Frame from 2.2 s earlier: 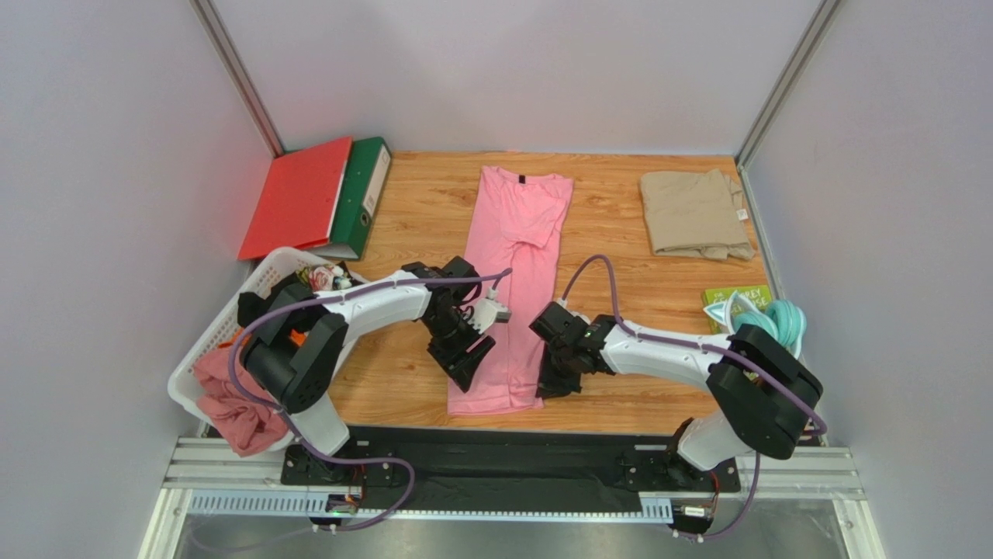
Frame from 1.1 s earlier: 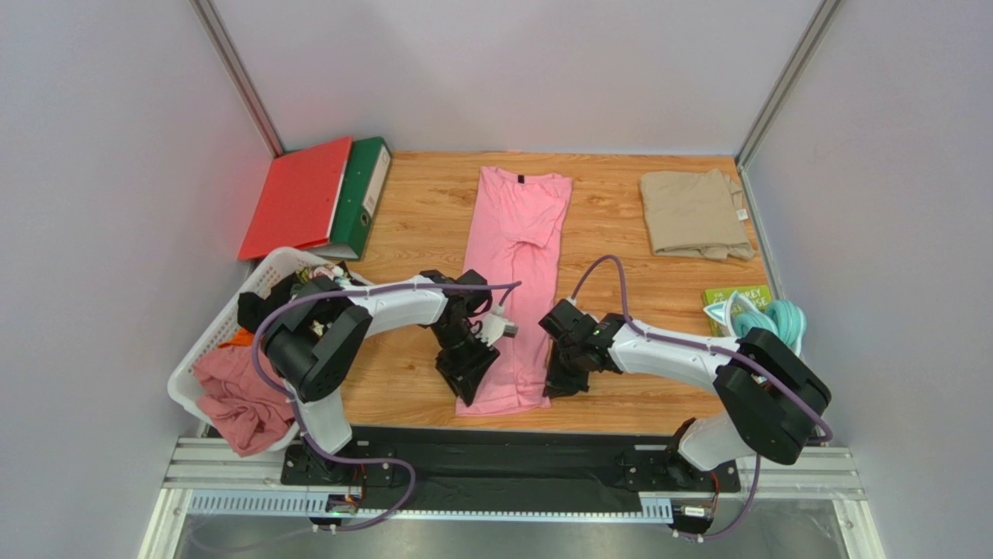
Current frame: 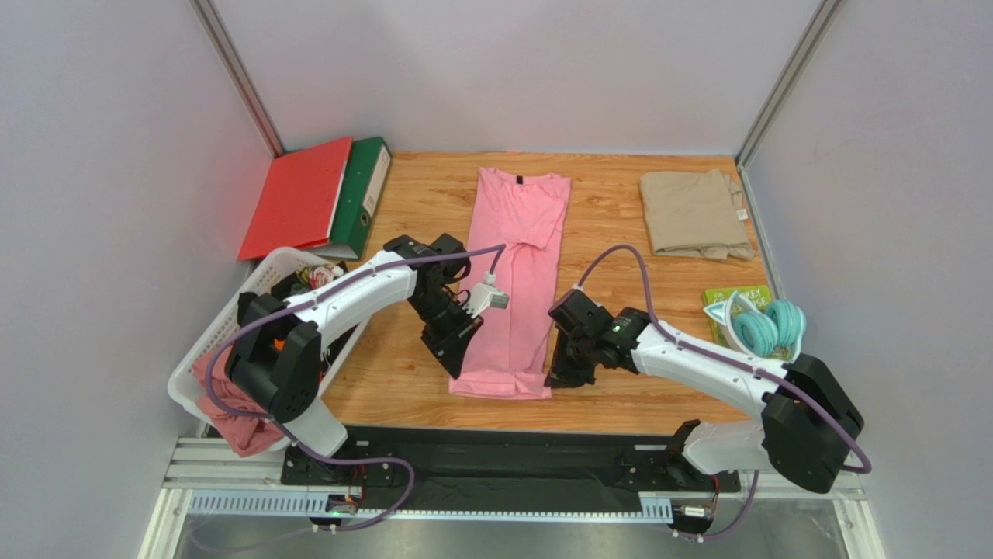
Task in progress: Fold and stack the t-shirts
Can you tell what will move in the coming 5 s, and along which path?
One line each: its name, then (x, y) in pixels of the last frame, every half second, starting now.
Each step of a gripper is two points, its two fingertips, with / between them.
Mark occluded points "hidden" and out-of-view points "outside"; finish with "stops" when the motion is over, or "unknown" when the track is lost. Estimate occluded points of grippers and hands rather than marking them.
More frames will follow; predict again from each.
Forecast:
pink t-shirt: (514, 284) (510, 285) (511, 274) (511, 266) stops
robot's left gripper: (458, 378)/(458, 378) (450, 386)/(450, 386) (465, 340)/(465, 340) (464, 305)/(464, 305) (471, 298)/(471, 298) (463, 290)/(463, 290) (464, 272)/(468, 273) (441, 270)/(446, 271) (451, 309)/(455, 312) (459, 304)/(462, 306) (463, 308)/(466, 310)
robot's right gripper: (549, 384)/(549, 384) (549, 389)/(549, 389) (540, 330)/(540, 330) (542, 314)/(542, 314) (543, 293)/(543, 293) (542, 288)/(542, 288) (537, 271)/(548, 276) (545, 265)/(556, 269) (526, 304)/(534, 305) stops

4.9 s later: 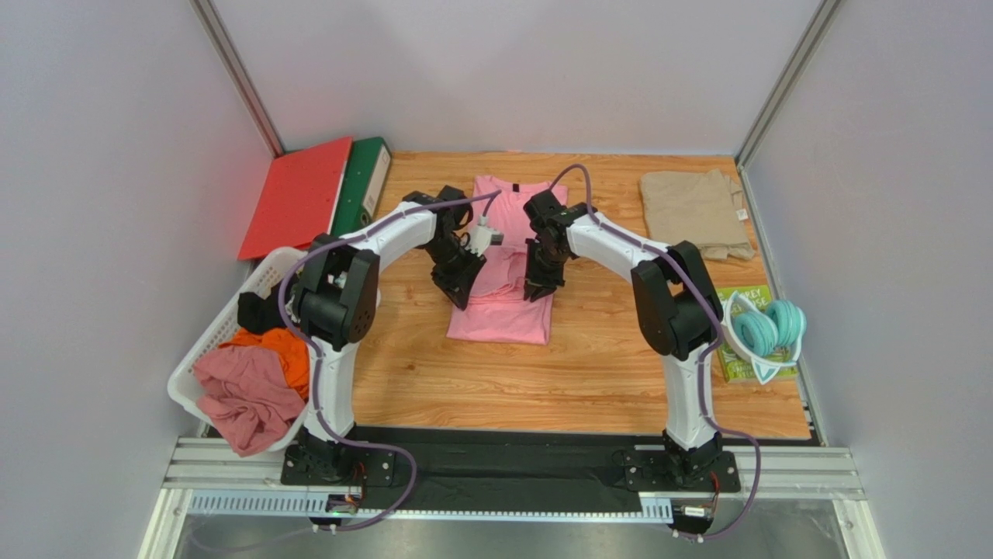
robot's left gripper: (463, 306)/(465, 308) (469, 286)/(472, 288) (465, 269)/(468, 271) (454, 249)/(457, 251) (476, 315)/(478, 316) (475, 311)/(477, 313) (470, 316)/(472, 317) (467, 321)/(469, 322) (464, 337)/(466, 338) (464, 333)/(466, 335) (468, 310)/(469, 311)
robot's right gripper: (527, 298)/(531, 298) (525, 274)/(529, 275) (540, 252)/(543, 253) (547, 257)/(552, 259) (537, 274)/(547, 276) (540, 274)/(548, 276) (543, 275)/(543, 275) (551, 272)/(551, 272) (550, 264)/(565, 269) (540, 309)/(554, 313) (492, 316)/(503, 323)

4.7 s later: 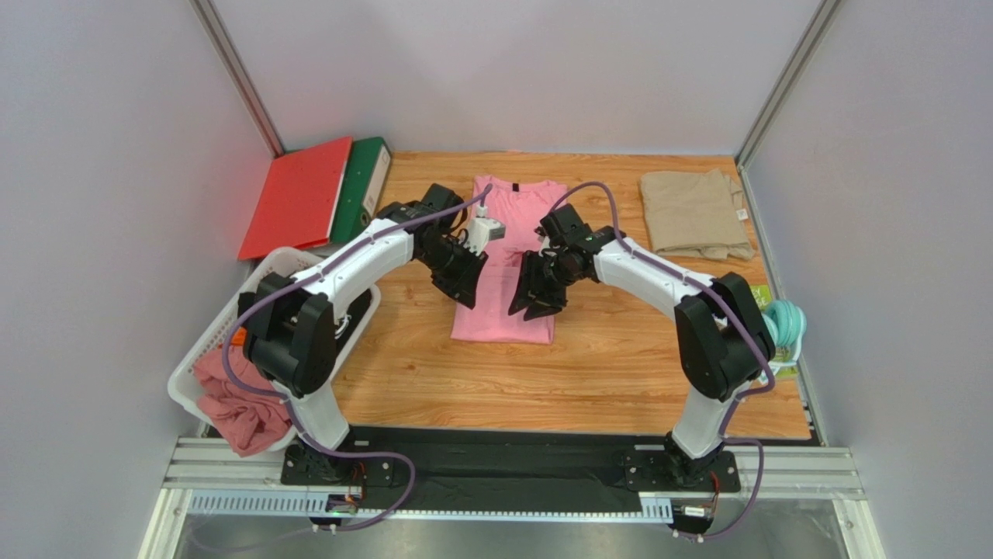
robot's left gripper: (472, 306)/(474, 307) (460, 312)/(462, 313) (460, 309)/(462, 310) (466, 319)/(468, 321) (464, 321)/(466, 322) (463, 321)/(465, 322) (462, 321)/(464, 322) (452, 331)/(455, 333) (453, 354)/(456, 355) (451, 348)/(457, 351) (442, 345)/(460, 353)
robot's right gripper: (510, 312)/(523, 317) (489, 331)/(499, 339) (493, 328)/(503, 336) (505, 345)/(516, 352) (507, 348)/(517, 355) (493, 309)/(503, 317) (501, 325)/(511, 334) (524, 321)/(536, 330) (550, 346)/(564, 355) (547, 346)/(561, 355) (543, 340)/(555, 348)

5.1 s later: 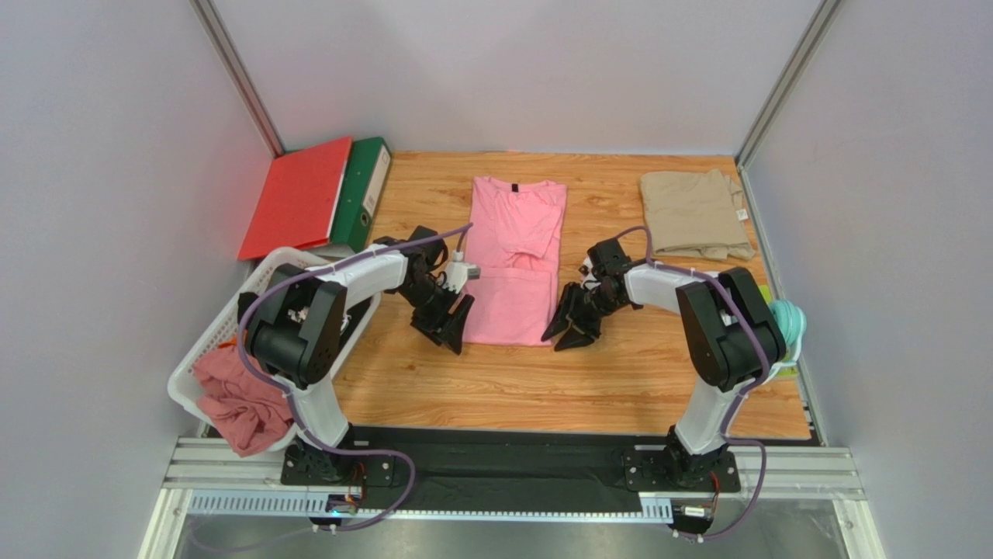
pink t-shirt: (512, 261) (512, 261) (512, 261) (512, 261) (512, 264) (508, 279) (505, 292) (503, 284) (503, 277) stops
robot's left gripper: (442, 344)/(460, 352) (448, 331)/(463, 338) (452, 332)/(464, 339) (459, 336)/(465, 339) (461, 339)/(461, 339) (456, 345)/(456, 345) (450, 360)/(450, 360) (454, 326)/(454, 326) (452, 284)/(452, 284) (458, 267)/(458, 267) (462, 266)/(462, 266)
robot's right gripper: (542, 338)/(554, 347) (537, 335)/(548, 343) (535, 334)/(545, 342) (535, 334)/(544, 341) (540, 340)/(542, 341) (540, 352)/(541, 353) (538, 356)/(539, 357) (529, 296)/(530, 297) (530, 285)/(531, 285) (534, 275)/(534, 276) (531, 246)/(532, 246)

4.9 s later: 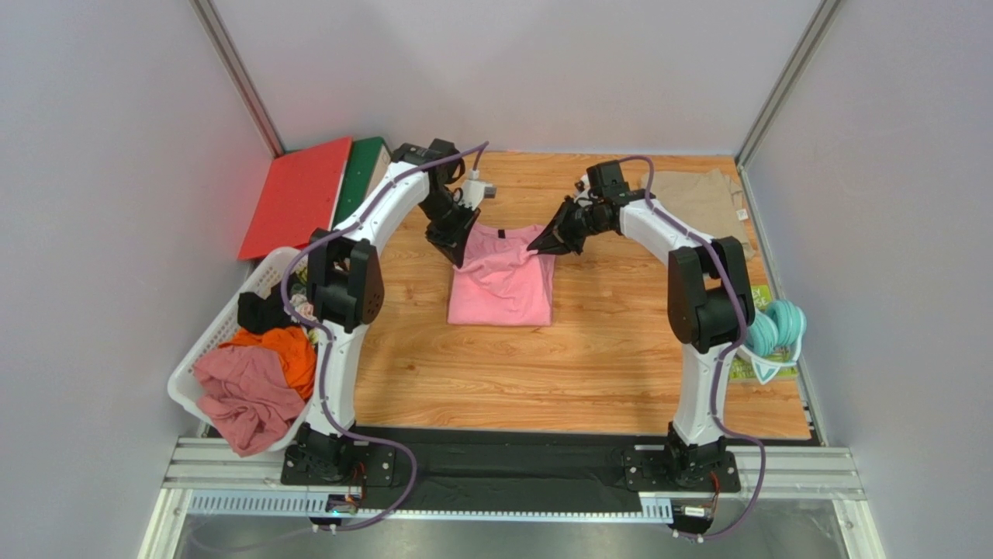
robot's left gripper: (462, 266)/(462, 266) (462, 253)/(462, 253) (458, 250)/(459, 250) (428, 213)/(445, 218) (410, 219)/(430, 223) (408, 233)/(428, 237) (466, 264)/(483, 269) (468, 248)/(484, 249) (456, 251)/(473, 252) (429, 229)/(444, 231) (401, 225)/(417, 225)
robot's right gripper: (531, 249)/(531, 250) (534, 247)/(535, 247) (533, 237)/(534, 238) (535, 230)/(548, 244) (506, 217)/(520, 229) (481, 249)/(493, 263) (496, 231)/(505, 247) (500, 234)/(509, 250) (511, 246)/(520, 262) (510, 214)/(522, 231) (479, 236)/(491, 254)

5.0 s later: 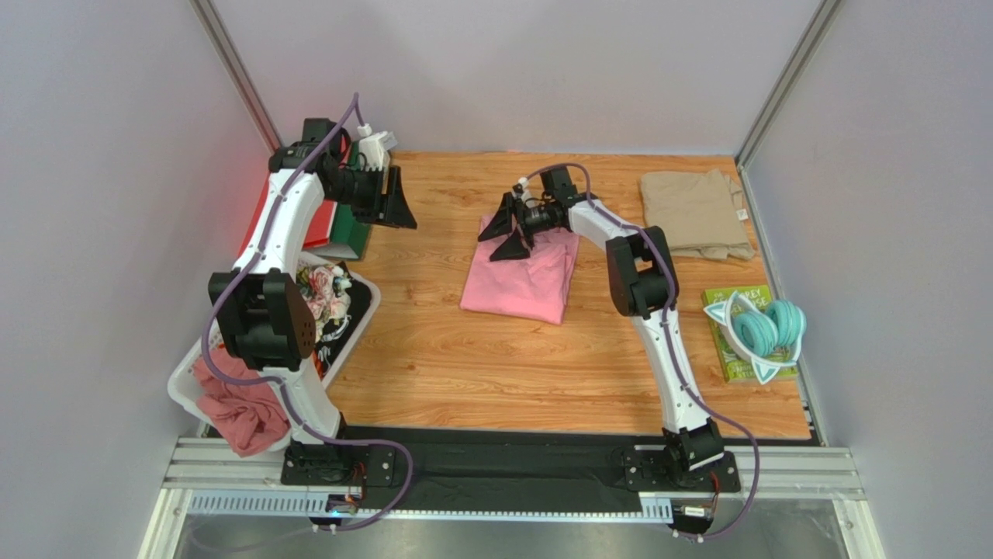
robot's left gripper: (401, 225)/(416, 225) (403, 235)/(418, 235) (401, 237)/(416, 237) (392, 241)/(407, 241) (362, 243)/(380, 249) (355, 277)/(374, 283) (355, 279)/(374, 283) (360, 277)/(379, 280) (364, 272)/(382, 276) stops
robot's right gripper: (481, 239)/(491, 257) (496, 229)/(509, 254) (522, 249)/(541, 273) (526, 251)/(547, 275) (558, 280)/(600, 284) (603, 295)/(639, 316) (576, 259)/(601, 282) (572, 235)/(594, 257) (567, 248)/(588, 270) (550, 251)/(571, 272) (558, 267)/(562, 272)

